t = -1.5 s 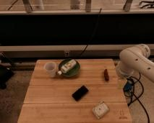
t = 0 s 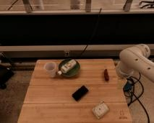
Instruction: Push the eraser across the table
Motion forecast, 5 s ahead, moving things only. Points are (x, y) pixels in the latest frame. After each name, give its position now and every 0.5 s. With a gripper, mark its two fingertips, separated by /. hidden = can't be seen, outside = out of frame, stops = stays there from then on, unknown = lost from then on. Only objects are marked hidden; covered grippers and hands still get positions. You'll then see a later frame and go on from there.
black rectangular eraser: (80, 93) (80, 93) (80, 93) (80, 93) (80, 93) (80, 93) (80, 93) (80, 93) (80, 93) (80, 93) (77, 94)
robot's right gripper: (118, 89)/(114, 71) (113, 92)/(108, 75) (109, 95)/(104, 78) (104, 97)/(99, 81) (101, 98)/(96, 82) (100, 98)/(96, 84) (98, 93)/(97, 89) (94, 91)/(94, 90) (90, 90)/(90, 89) (86, 90)/(86, 89) (80, 91)/(80, 90)

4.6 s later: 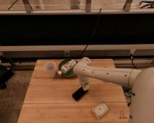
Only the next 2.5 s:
black rectangular eraser: (80, 93) (77, 94) (74, 95) (73, 95) (72, 96) (71, 96)
robot's right gripper: (84, 90)/(84, 89) (78, 91)/(78, 90) (77, 91)/(77, 90) (76, 91)/(75, 91) (74, 92)/(74, 91) (73, 92)/(72, 91)

